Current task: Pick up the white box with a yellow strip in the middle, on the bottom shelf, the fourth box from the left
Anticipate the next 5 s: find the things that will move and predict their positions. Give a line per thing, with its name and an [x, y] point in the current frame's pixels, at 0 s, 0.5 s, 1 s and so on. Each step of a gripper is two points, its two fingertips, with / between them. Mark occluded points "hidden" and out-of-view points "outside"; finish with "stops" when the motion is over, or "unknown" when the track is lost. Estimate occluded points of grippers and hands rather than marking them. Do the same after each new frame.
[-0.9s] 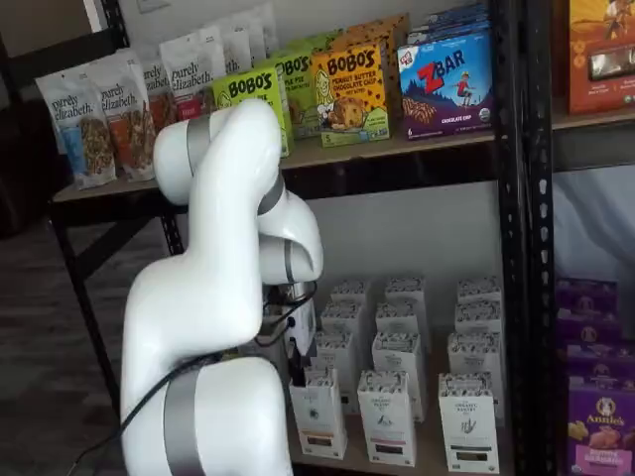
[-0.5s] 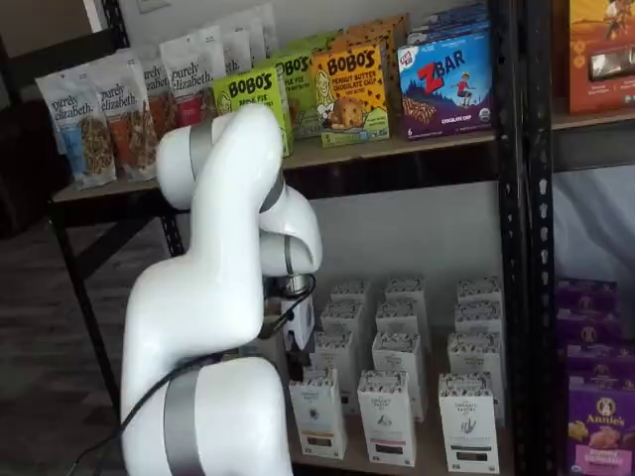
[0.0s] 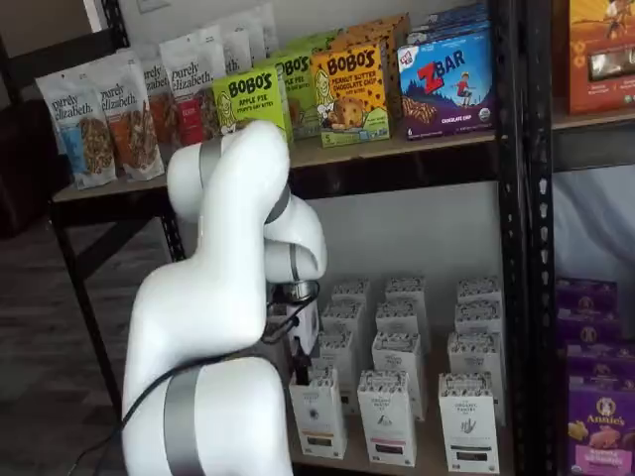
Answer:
gripper: [304, 374]/[314, 349] [313, 374]/[322, 350] [316, 378]/[325, 354] [316, 384]/[325, 360] [317, 390]/[326, 365] [319, 393]/[327, 368] [320, 391]/[326, 371] [319, 390]/[324, 374] [321, 389]/[325, 374] [317, 391]/[322, 376] [309, 396]/[314, 379]

